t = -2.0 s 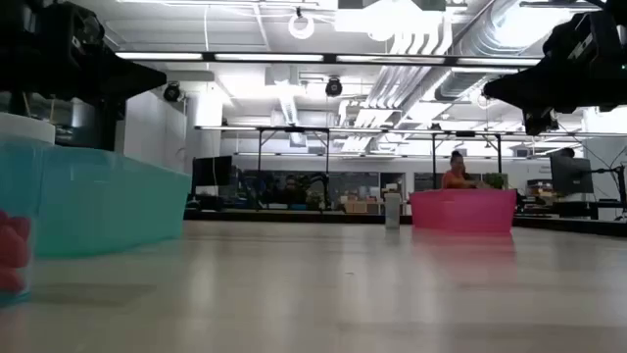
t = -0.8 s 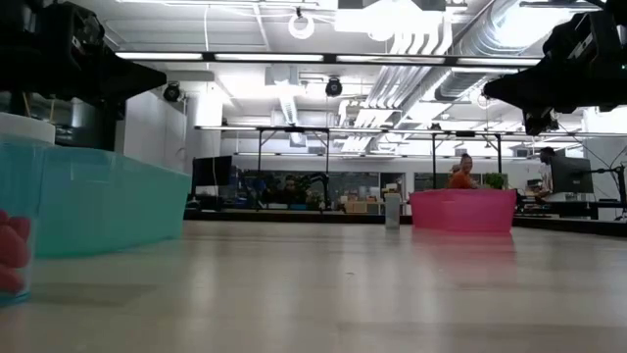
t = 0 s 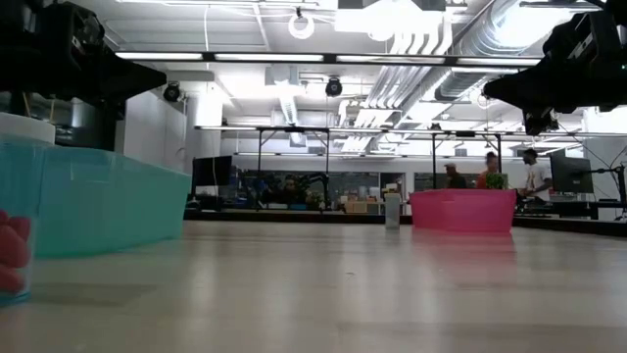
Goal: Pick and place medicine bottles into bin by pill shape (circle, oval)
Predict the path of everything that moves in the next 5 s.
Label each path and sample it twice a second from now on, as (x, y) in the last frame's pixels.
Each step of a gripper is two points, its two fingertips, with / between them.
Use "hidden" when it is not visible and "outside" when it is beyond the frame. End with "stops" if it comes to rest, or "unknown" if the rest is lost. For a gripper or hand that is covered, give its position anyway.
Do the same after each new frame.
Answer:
robot's right gripper: (482, 92)/(482, 92) (482, 92)/(482, 92) (482, 92)/(482, 92) (482, 92)/(482, 92) (489, 38)/(489, 38) (465, 12)/(465, 25) (394, 103)/(412, 117) (377, 173)/(401, 175) (382, 197)/(406, 196) (382, 201)/(401, 201) (387, 199)/(396, 199)

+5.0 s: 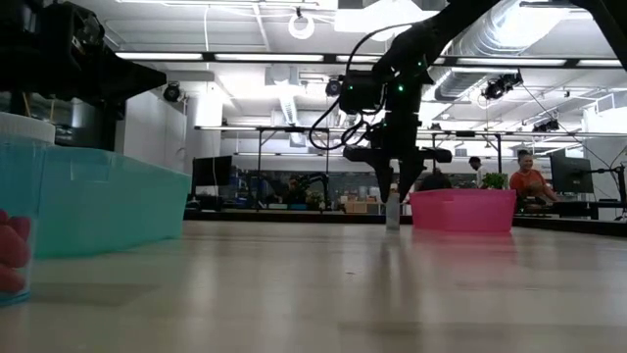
small grey-white pill bottle: (393, 211) (419, 139) (462, 176) hidden hidden hidden hidden hidden hidden hidden hidden
robot's left gripper: (169, 79)/(169, 79) (169, 79)/(169, 79) (169, 79)/(169, 79) (169, 79)/(169, 79) (169, 79)/(169, 79) (169, 79)/(169, 79) (169, 78)/(169, 78) (159, 22)/(159, 21) outside outside outside
robot's right gripper: (387, 199)/(396, 199) (416, 128)/(425, 129) (454, 166)/(464, 166) (449, 196)/(458, 195) (447, 198)/(459, 196) (441, 181)/(460, 181) (403, 57)/(413, 74) (395, 9)/(400, 33) outside/(397, 23) outside/(394, 12) outside/(604, 23)

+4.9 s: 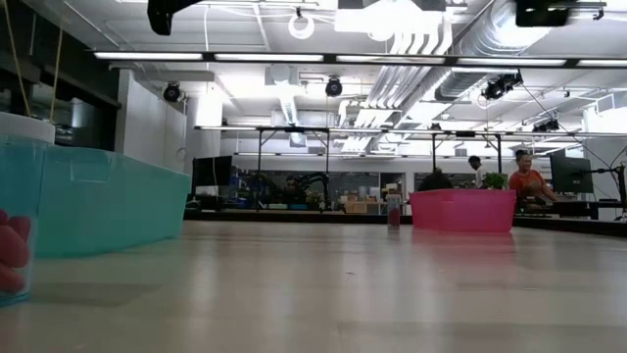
amber pill bottle: hidden hidden hidden hidden hidden hidden hidden (374, 42) (307, 20) (373, 73) (468, 164)
robot's left gripper: outside outside outside outside outside outside outside outside (236, 13)/outside stops
robot's right gripper: outside/(530, 16) outside outside outside outside outside outside (353, 49)/(357, 58) (317, 5)/(318, 18) (366, 67)/(371, 73) (478, 163)/(485, 163)

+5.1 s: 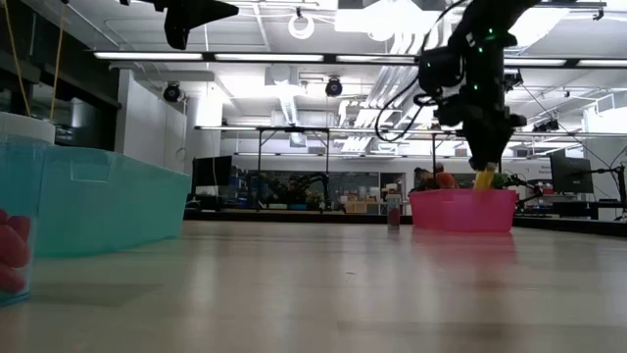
amber pill bottle: (484, 181) (485, 199) hidden hidden hidden hidden hidden hidden hidden hidden hidden
robot's left gripper: (237, 9)/outside (237, 9)/outside (237, 9)/outside (237, 10)/outside (237, 10)/outside (237, 9)/outside (189, 85)/(202, 77) (170, 154)/(191, 151) (176, 177)/(196, 177) (173, 183)/(191, 184) (174, 191)/(191, 192)
robot's right gripper: (482, 171)/(488, 171) (477, 190)/(487, 190) (473, 199)/(488, 199) (412, 116)/(423, 123) (403, 21)/(403, 43) (404, 16)/(402, 38) (404, 14)/(402, 36) (404, 16)/(402, 38) (403, 21)/(402, 41) stops

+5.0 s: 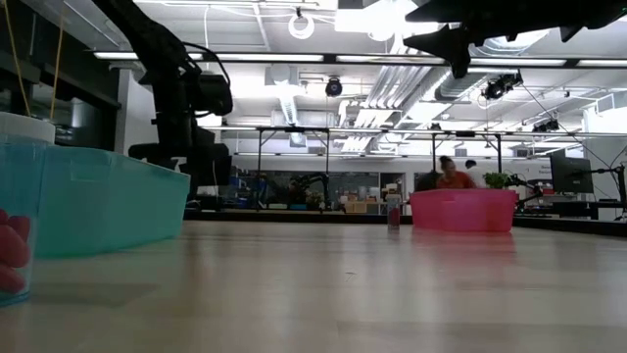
robot's left gripper: (174, 191)/(191, 192) (178, 191)/(186, 192) (230, 112)/(237, 106) (266, 14)/outside (268, 10)/outside (194, 74)/(192, 61) (121, 163)/(117, 158) (122, 190)/(116, 188) (120, 183)/(112, 178) (252, 21)/outside (263, 39)/(268, 14)
robot's right gripper: (403, 23)/(403, 43) (403, 25)/(403, 46) (403, 28)/(403, 49) (403, 28)/(403, 49) (403, 29)/(403, 50) (403, 30)/(404, 51) (404, 33)/(404, 53) stops

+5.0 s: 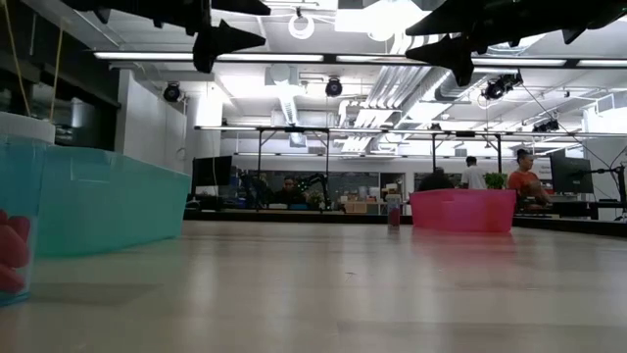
wide clear bottle with white cap: hidden hidden hidden hidden hidden hidden hidden hidden (187, 163) (245, 78) (279, 26)
robot's left gripper: (263, 39)/(268, 14) (263, 38)/(268, 15) (256, 49)/(265, 28) (162, 131)/(180, 131) (153, 163)/(174, 166) (142, 189)/(166, 189) (146, 188)/(169, 188) (151, 188)/(164, 188) (187, 149)/(198, 145) (255, 15)/(257, 1) (262, 30)/(263, 14)

